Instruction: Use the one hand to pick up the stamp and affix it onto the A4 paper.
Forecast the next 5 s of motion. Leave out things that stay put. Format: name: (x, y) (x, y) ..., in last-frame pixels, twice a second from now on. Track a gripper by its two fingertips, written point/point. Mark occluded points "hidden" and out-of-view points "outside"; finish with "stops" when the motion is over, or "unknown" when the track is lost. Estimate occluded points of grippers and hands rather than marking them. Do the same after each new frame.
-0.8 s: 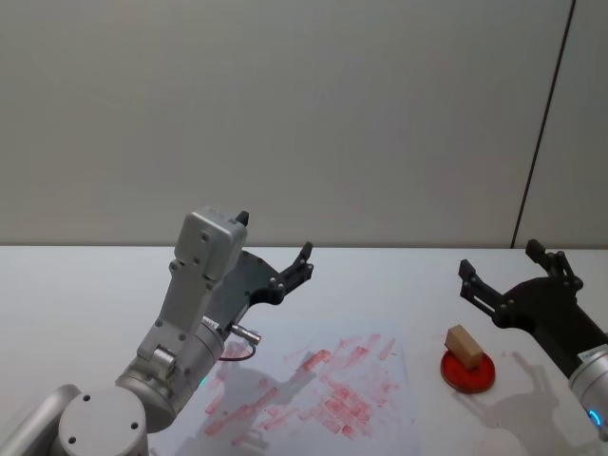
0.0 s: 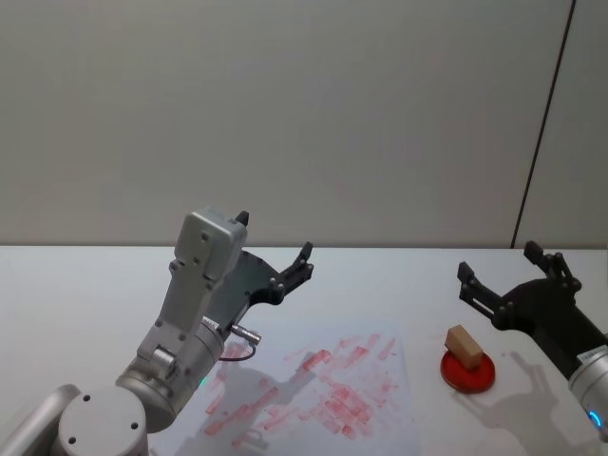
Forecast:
wooden block stamp: (464, 347) (464, 347) (464, 347) (464, 347) (464, 347) (461, 340) (427, 340) (385, 342) (368, 366) (359, 377) (359, 373)
robot's right gripper: (464, 268)/(526, 247) (458, 301)/(515, 276) (452, 335)/(504, 308) (439, 351)/(490, 325) (447, 351)/(479, 335) (459, 342)/(470, 337) (427, 328)/(439, 322) (382, 346)/(393, 338) (362, 372)/(372, 364) (354, 381)/(364, 373) (353, 382)/(364, 373)

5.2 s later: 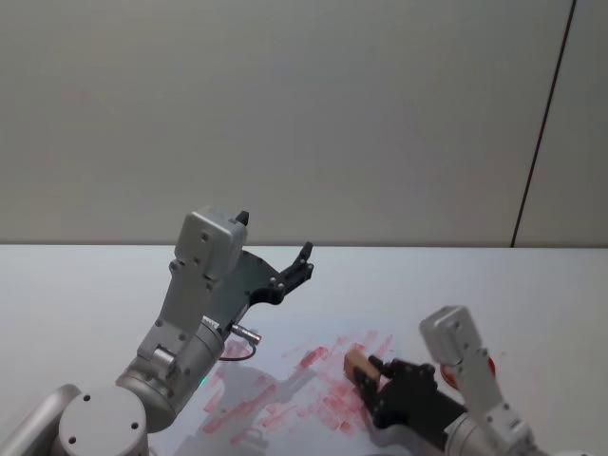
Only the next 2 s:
wooden block stamp: (361, 370) (397, 321) (436, 313) (456, 327) (463, 336)
robot's right gripper: (357, 372)/(368, 364) (397, 315)/(409, 308) (436, 312)/(448, 306) (455, 327)/(466, 321) (460, 342)/(471, 336)

